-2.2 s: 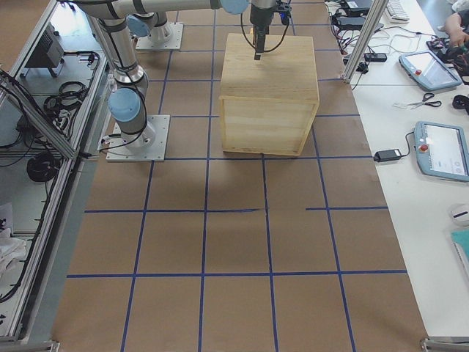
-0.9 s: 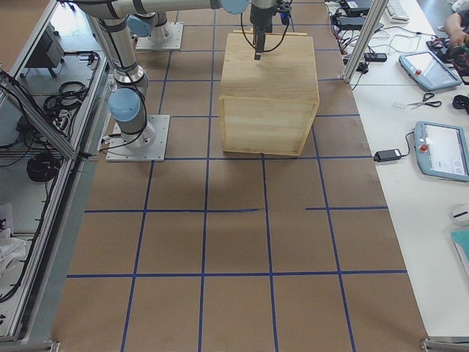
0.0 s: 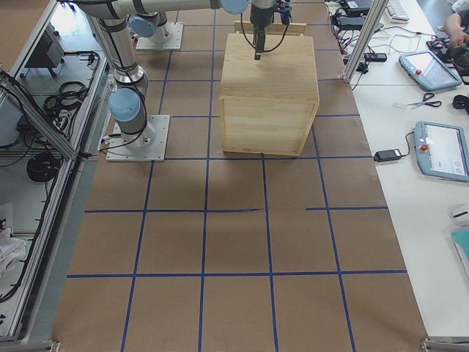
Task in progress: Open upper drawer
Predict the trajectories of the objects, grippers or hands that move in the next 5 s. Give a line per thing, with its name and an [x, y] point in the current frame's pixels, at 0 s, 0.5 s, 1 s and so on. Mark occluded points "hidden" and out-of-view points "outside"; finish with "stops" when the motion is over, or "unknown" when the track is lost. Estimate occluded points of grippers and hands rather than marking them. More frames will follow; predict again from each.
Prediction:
wooden upper drawer: [270, 48] [270, 43] [270, 39] [270, 37] stops

